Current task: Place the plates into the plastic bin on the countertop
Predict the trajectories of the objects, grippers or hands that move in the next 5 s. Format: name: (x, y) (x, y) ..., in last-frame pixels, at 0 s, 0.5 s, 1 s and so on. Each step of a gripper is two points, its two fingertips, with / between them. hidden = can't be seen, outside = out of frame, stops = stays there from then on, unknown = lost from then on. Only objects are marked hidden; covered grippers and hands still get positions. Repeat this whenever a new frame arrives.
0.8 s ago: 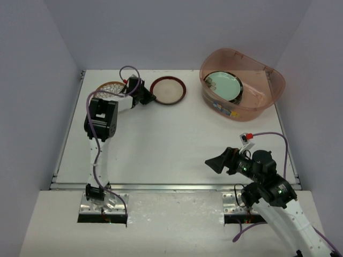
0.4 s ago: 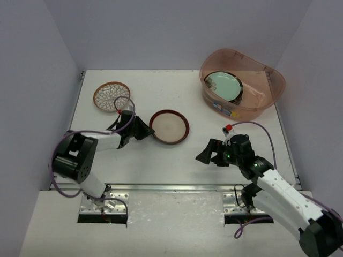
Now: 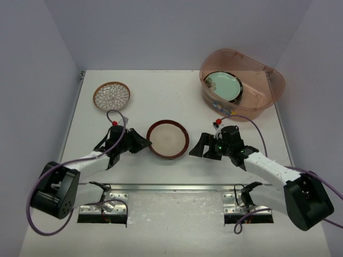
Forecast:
red-rimmed cream plate: (168, 139) (170, 146) (183, 132) (202, 103) (222, 75) (229, 75) (226, 84) stops
robot's left gripper: (151, 141)/(151, 141) (152, 151)/(152, 151) (151, 151)/(153, 150) (116, 121)/(131, 116) (97, 131)/(117, 129) (102, 139)/(121, 138) (102, 139)/(121, 138) (104, 138)/(123, 136) (117, 131)/(133, 123) (104, 117)/(111, 102) (101, 111)/(105, 98)
robot's right gripper: (190, 153)/(202, 156) (185, 150)/(192, 151) (187, 150)/(188, 150) (197, 141)/(198, 141) (230, 86)/(230, 87) (238, 82)/(239, 83) (231, 83)/(235, 89) (227, 83)/(239, 95) (223, 77)/(238, 86) (214, 110)/(223, 110) (210, 150)/(215, 145)

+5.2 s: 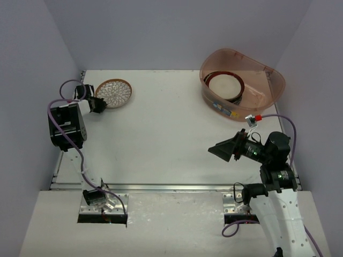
brown-rimmed petal-patterned plate: (114, 93) (141, 115) (168, 131) (172, 139) (186, 126) (221, 88) (232, 79) (226, 82) (223, 84) stops
robot's left gripper: (105, 104)/(105, 104) (124, 122)/(124, 122) (154, 137)/(154, 137) (155, 139)/(155, 139) (126, 110)/(141, 103) (103, 128)/(123, 123) (105, 127)/(125, 124) (106, 127)/(126, 124) (103, 128)/(123, 124) (93, 123)/(114, 117) (97, 127)/(118, 123)
robot's right gripper: (209, 148)/(215, 145) (201, 127)/(209, 131) (189, 123)/(195, 123) (191, 131)/(191, 131) (202, 124)/(202, 124) (245, 87)/(245, 87) (245, 89)/(245, 89) (235, 86)/(238, 94) (239, 71)/(251, 85) (233, 127)/(252, 130) (228, 140)/(246, 138)

